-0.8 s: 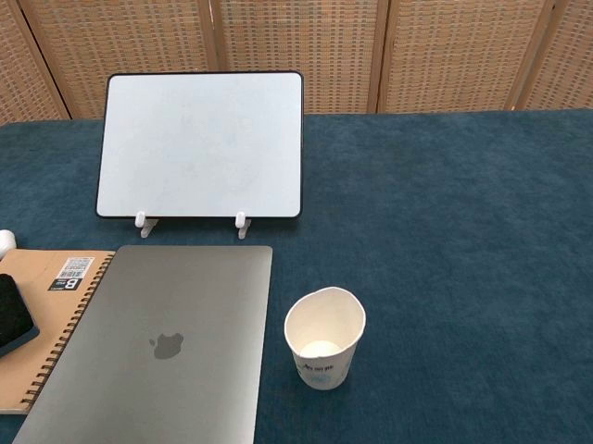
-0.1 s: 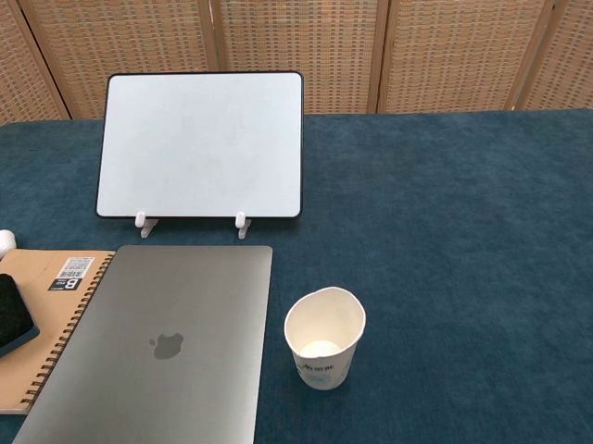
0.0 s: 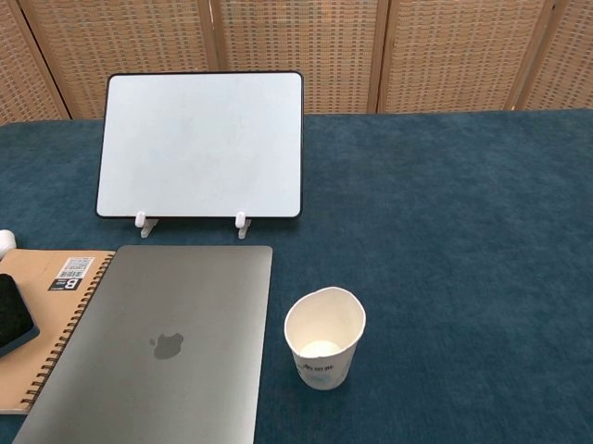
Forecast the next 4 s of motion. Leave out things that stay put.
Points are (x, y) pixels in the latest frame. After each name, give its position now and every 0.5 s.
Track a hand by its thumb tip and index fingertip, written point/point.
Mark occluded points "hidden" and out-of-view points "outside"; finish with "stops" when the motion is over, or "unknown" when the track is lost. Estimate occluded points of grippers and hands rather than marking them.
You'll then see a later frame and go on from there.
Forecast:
black and blue whiteboard eraser: (4, 316) (4, 316) (4, 316) (7, 305) (20, 263) (84, 132) (150, 122) (163, 122) (165, 124)
five-fingered robot hand: outside (0, 310)/(24, 235) (0, 333)/(47, 264) (0, 330)/(36, 271) (13, 296)/(38, 245) (87, 162)/(102, 113) (152, 148)/(164, 103) (164, 145)/(179, 83) (168, 146)/(187, 53)

